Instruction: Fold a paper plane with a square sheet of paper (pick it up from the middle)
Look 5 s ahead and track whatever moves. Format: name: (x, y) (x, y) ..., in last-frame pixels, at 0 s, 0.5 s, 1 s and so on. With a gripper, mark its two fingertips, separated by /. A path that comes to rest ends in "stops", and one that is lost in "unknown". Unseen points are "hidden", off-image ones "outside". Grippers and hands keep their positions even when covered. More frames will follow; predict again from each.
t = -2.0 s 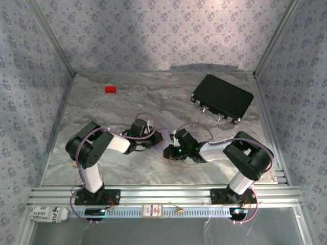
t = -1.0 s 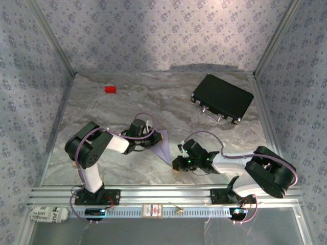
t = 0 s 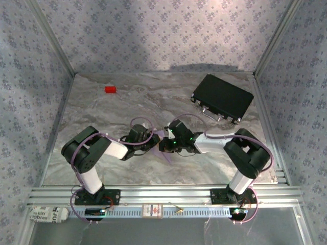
robot's left gripper: (160, 139)/(160, 139) (159, 140)/(160, 140) (161, 141)/(161, 141) (160, 144)/(160, 144) (154, 137)/(154, 137) (150, 134)/(150, 134) (146, 128)/(146, 128) (159, 137)/(160, 137) stops
robot's right gripper: (159, 148)/(160, 148) (161, 152)/(161, 152) (161, 152)/(161, 152) (161, 152)/(161, 152) (162, 153)/(162, 153) (163, 153)/(163, 153) (163, 153)/(163, 153) (163, 154)/(163, 154) (159, 149)/(160, 149) (157, 149)/(157, 149) (163, 155)/(164, 155)

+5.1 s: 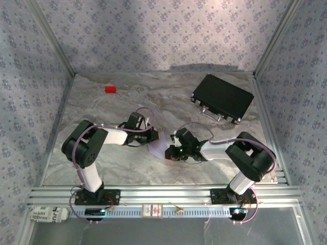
robot's right gripper: (165, 156)/(165, 156) (171, 162)/(171, 162) (167, 160)/(167, 160) (174, 167)/(175, 167) (167, 150)/(167, 150) (157, 148)/(157, 148) (166, 159)/(166, 159) (172, 164)/(176, 165) stops

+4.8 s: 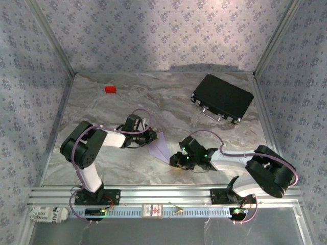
lavender folded paper: (160, 147) (159, 147) (159, 147) (161, 146) (162, 145) (170, 136) (184, 122) (187, 122) (178, 135) (172, 142) (172, 143)
robot's left gripper: (157, 138)/(158, 138) (157, 138)/(157, 138) (157, 138)/(157, 138) (156, 138)/(158, 137) (153, 137)/(158, 134) (150, 137)/(155, 134) (146, 133)/(151, 130) (133, 131)/(139, 128) (125, 132)/(131, 128) (127, 133)/(132, 130) (138, 139)/(143, 136)
robot's right gripper: (170, 163)/(174, 165) (169, 161)/(172, 162) (169, 159)/(171, 160) (170, 159)/(170, 159) (172, 158)/(172, 158) (179, 156)/(179, 156) (187, 142)/(188, 142) (202, 137)/(202, 137) (181, 153)/(182, 152) (177, 146)/(181, 145) (175, 148)/(176, 148)

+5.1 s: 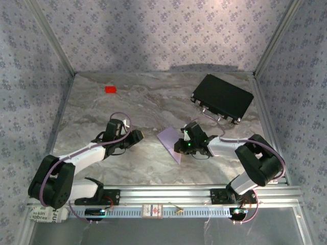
robot's left gripper: (138, 139)/(143, 136) (139, 140)/(144, 137) (145, 137)/(148, 135) (169, 134)/(170, 134) (172, 138)/(173, 138) stops
robot's right gripper: (175, 149)/(175, 149) (173, 148)/(174, 149) (173, 145)/(174, 146) (186, 145)/(188, 146) (186, 146)/(188, 147) (184, 149)/(188, 151) (185, 140)/(189, 143) (183, 140)/(187, 142) (181, 140)/(185, 142) (181, 137)/(185, 139) (180, 135)/(183, 137)

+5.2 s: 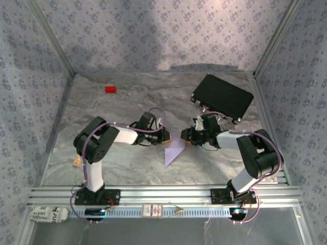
lavender folded paper: (174, 146) (174, 146) (173, 146) (175, 145) (178, 142) (179, 142) stops
robot's left gripper: (170, 139)/(171, 139) (170, 139)/(170, 139) (169, 139)/(170, 138) (164, 134)/(168, 132) (170, 146)/(176, 149) (170, 151)/(177, 157) (169, 151)/(174, 155) (170, 152)/(173, 154) stops
robot's right gripper: (180, 136)/(183, 138) (179, 138)/(182, 140) (179, 140)/(180, 140) (182, 139)/(182, 139) (187, 137)/(187, 137) (187, 137)/(187, 137) (187, 137)/(187, 137) (187, 137)/(187, 137) (188, 137)/(188, 138) (188, 137)/(188, 137) (191, 139)/(196, 144)

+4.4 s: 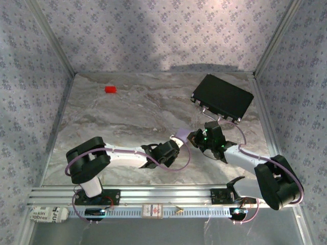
lavender folded paper: (179, 142) (181, 142) (183, 142) (185, 142) (187, 142) stops
robot's left gripper: (171, 152)/(172, 152) (172, 153)/(172, 153) (174, 154)/(174, 154) (177, 154)/(177, 154) (180, 156)/(180, 156) (183, 156)/(183, 156) stops
robot's right gripper: (188, 137)/(188, 137) (190, 138)/(194, 143) (193, 142)/(198, 145) (191, 145)/(195, 146) (186, 146)/(188, 147) (188, 145)/(190, 145) (192, 143)/(193, 144) (191, 143)/(192, 144) (188, 142)/(188, 142) stops

